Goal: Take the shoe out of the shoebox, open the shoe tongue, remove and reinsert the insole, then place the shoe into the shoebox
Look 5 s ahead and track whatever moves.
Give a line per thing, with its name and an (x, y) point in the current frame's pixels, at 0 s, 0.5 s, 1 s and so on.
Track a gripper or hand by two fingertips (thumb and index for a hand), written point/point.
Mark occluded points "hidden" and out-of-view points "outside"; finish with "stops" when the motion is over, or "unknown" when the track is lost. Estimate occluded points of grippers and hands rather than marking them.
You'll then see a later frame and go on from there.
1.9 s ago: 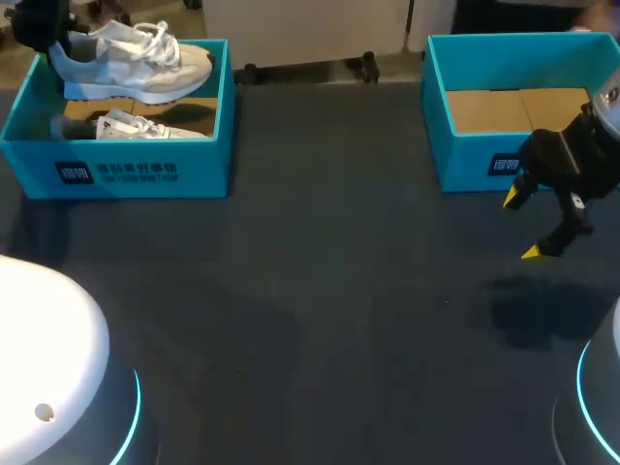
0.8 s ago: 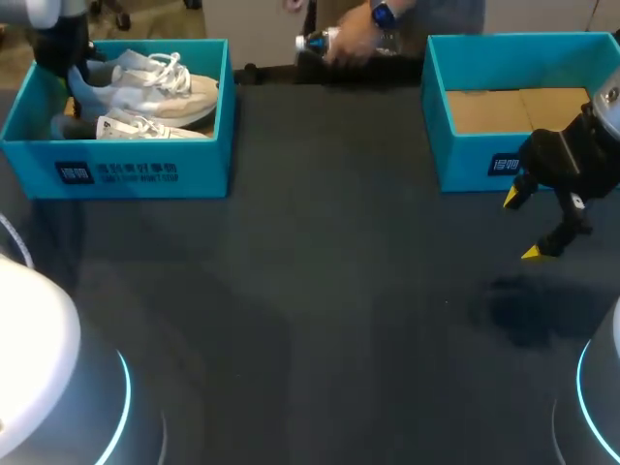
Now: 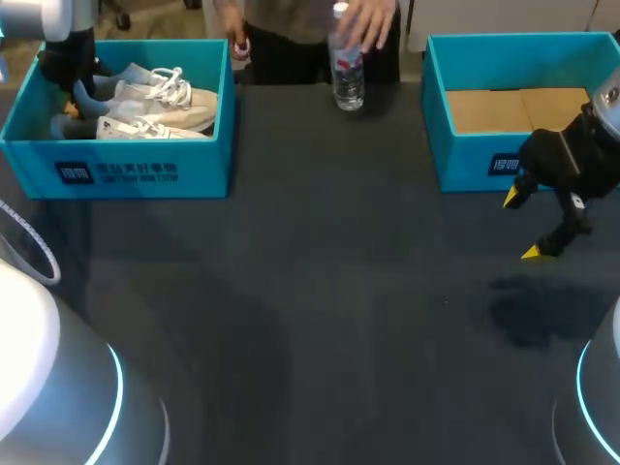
clear water bottle: (347, 60) (355, 61) (365, 48) (374, 46) (374, 54) stops
hand on the left: (243, 46)/(238, 57) (264, 41)/(260, 53) (264, 44)/(259, 56) (263, 48)/(258, 60) (259, 46)/(256, 58) (262, 45)/(259, 57) (258, 41)/(255, 56) (256, 45)/(254, 59) (254, 49)/(254, 63) (254, 48)/(253, 62) (255, 44)/(252, 57)
hand on the right: (339, 31)/(349, 47) (329, 26)/(339, 36) (347, 12)/(354, 20) (354, 12)/(360, 24) (350, 27)/(354, 48) (349, 23)/(351, 49) (340, 22)/(346, 54) (341, 21)/(348, 52) (344, 18)/(351, 49) (343, 16)/(352, 40) (341, 14)/(351, 28)
robot's left gripper: (84, 104)/(75, 102) (94, 104)/(64, 97) (100, 89)/(61, 82) (90, 69)/(46, 66) (77, 65)/(31, 63) (77, 67)/(30, 65) (72, 81)/(26, 78) (73, 106)/(30, 100) (69, 119)/(37, 112) (70, 128)/(47, 124) (73, 137)/(53, 134)

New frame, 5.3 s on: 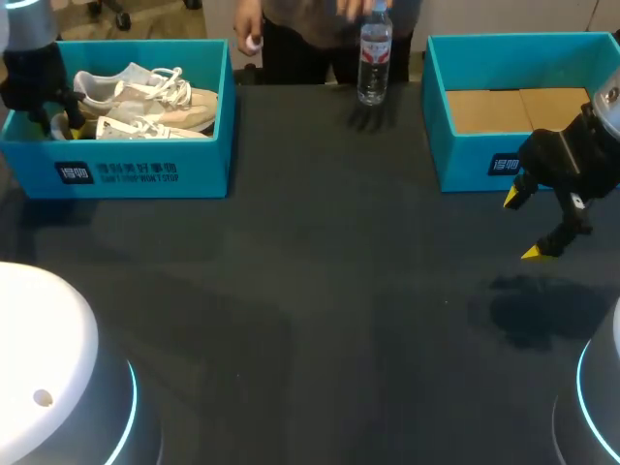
white sneaker with black logo: (133, 139) (133, 139) (133, 139) (133, 138) (129, 131) (119, 110) (105, 73) (92, 40) (97, 41) (103, 41) (114, 45)
hand on the left: (256, 41)/(251, 54) (201, 38)/(195, 49) (170, 33)/(164, 45) (165, 35)/(159, 46) (168, 34)/(163, 45) (178, 37)/(171, 47) (185, 34)/(179, 44) (193, 31)/(187, 42) outside outside outside
hand on the right: (339, 13)/(351, 20) (331, 30)/(356, 63) (336, 40)/(361, 64) (338, 39)/(358, 56) (332, 38)/(346, 51) (329, 37)/(341, 49) (340, 32)/(358, 50) (357, 26)/(383, 50) outside outside outside
robot's left gripper: (76, 138)/(49, 133) (74, 141)/(51, 136) (77, 151)/(46, 145) (72, 149)/(50, 145) (59, 142)/(52, 140) (43, 108)/(35, 106) (27, 65)/(20, 63) (10, 35)/(2, 33) (10, 35)/(2, 33) (12, 37)/(4, 35) (32, 47)/(23, 46)

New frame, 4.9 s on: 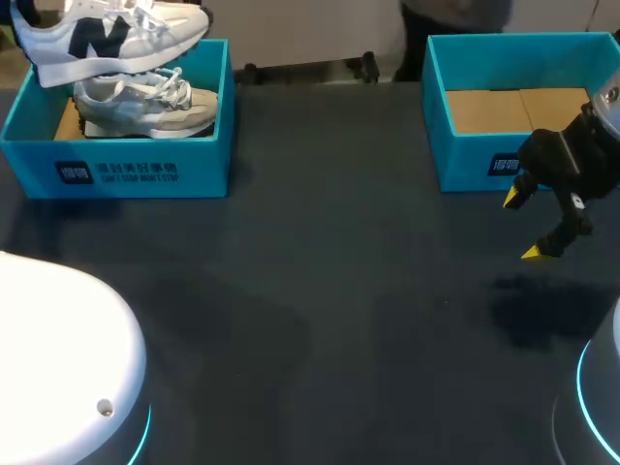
white sneaker with black logo: (108, 41) (138, 60) (175, 104) (222, 158) (270, 208) (319, 238) (349, 258) (356, 278) (354, 287) stops
robot's left gripper: (26, 44)/(18, 43) (50, 67)/(41, 66) (84, 112)/(75, 111) (125, 158)/(117, 157) (172, 208)/(163, 207) (217, 234)/(209, 233) (253, 251)/(245, 250) (268, 276)/(260, 275) (267, 291)/(260, 290) (289, 295)/(250, 290) (296, 272)/(240, 272)

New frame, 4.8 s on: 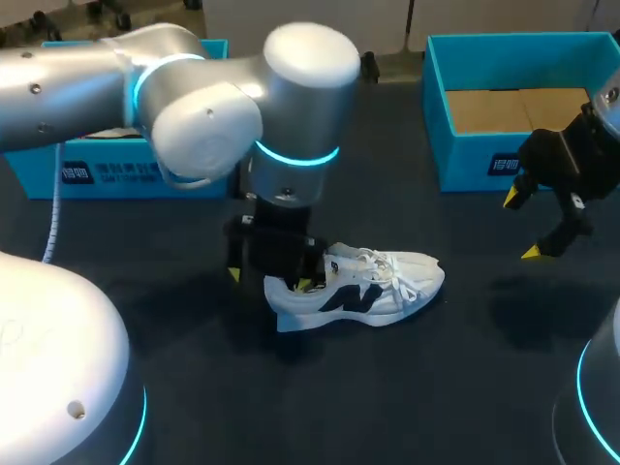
robot's left gripper: (294, 284)/(241, 277) (295, 245)/(239, 259) (269, 211)/(221, 240) (266, 211)/(219, 242) (231, 187)/(192, 225) (202, 198)/(175, 240) (199, 225)/(180, 267) (198, 223)/(181, 264) (209, 247)/(198, 289) (224, 270)/(217, 312) (225, 275)/(219, 317)

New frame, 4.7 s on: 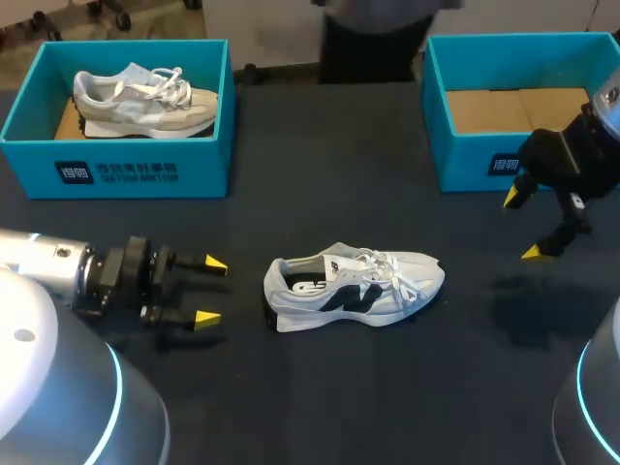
white sneaker with black logo: (352, 289) (352, 289) (352, 289) (352, 289) (352, 289) (352, 289) (352, 288) (351, 286) (347, 288) (341, 287) (339, 286)
hand on the right: outside outside (122, 27)/(131, 40) (79, 26)/(89, 40) outside outside outside outside outside outside outside
robot's left gripper: (226, 274)/(220, 316) (225, 274)/(219, 317) (239, 271)/(238, 315) (261, 271)/(265, 315) (278, 274)/(285, 317) (289, 272)/(298, 314) (299, 270)/(309, 313) (303, 274)/(311, 313) (302, 277)/(306, 314) (295, 273)/(296, 310) (293, 273)/(295, 310)

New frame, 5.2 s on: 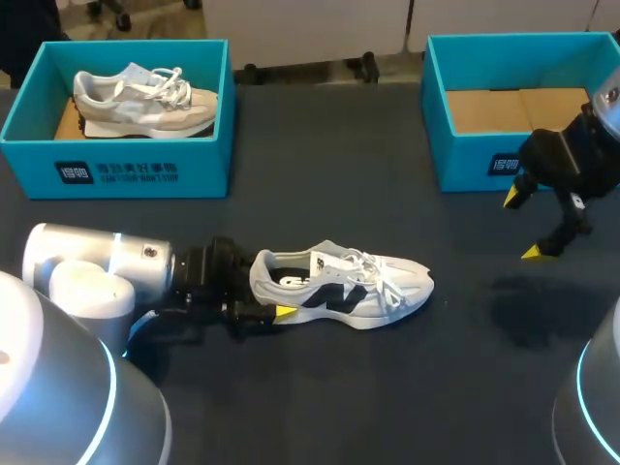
robot's right gripper: (527, 258)/(511, 212) (527, 258)/(511, 212) (527, 258)/(511, 212) (527, 258)/(511, 212) (506, 249)/(499, 203) (447, 247)/(464, 207) (433, 240)/(449, 200) (402, 224)/(436, 194) (371, 221)/(414, 198) (343, 224)/(392, 209) (334, 224)/(384, 209)

